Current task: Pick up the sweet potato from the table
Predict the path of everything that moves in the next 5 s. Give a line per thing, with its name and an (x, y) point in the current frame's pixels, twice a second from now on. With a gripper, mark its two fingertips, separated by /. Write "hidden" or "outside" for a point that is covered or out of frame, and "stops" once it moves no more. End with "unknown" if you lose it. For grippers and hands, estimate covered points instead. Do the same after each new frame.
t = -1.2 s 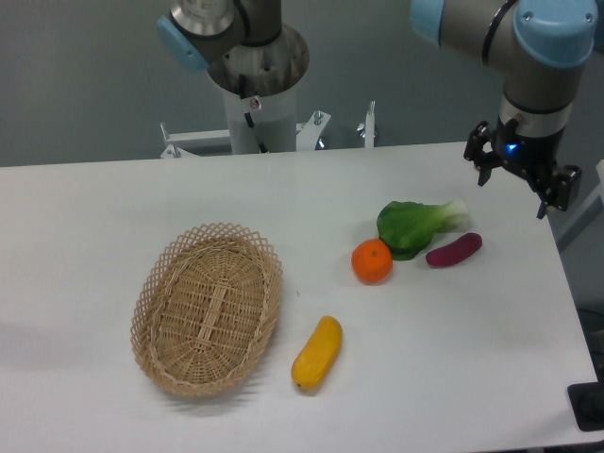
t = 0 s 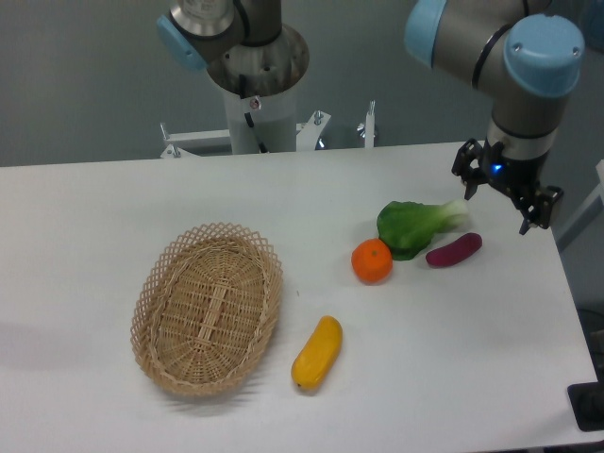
purple sweet potato: (454, 251) (454, 251) (454, 251) (454, 251) (454, 251) (454, 251) (454, 252) (460, 256) (464, 264) (456, 268) (460, 241)
gripper: (522, 228)/(472, 197) (511, 251)/(466, 219) (503, 269)/(470, 232) (507, 269)/(478, 230) (491, 260)/(462, 225) (486, 260)/(455, 227) (487, 263)/(457, 232) (477, 253)/(469, 245) (491, 263)/(483, 256) (470, 268)/(459, 262) (482, 239)/(468, 232)

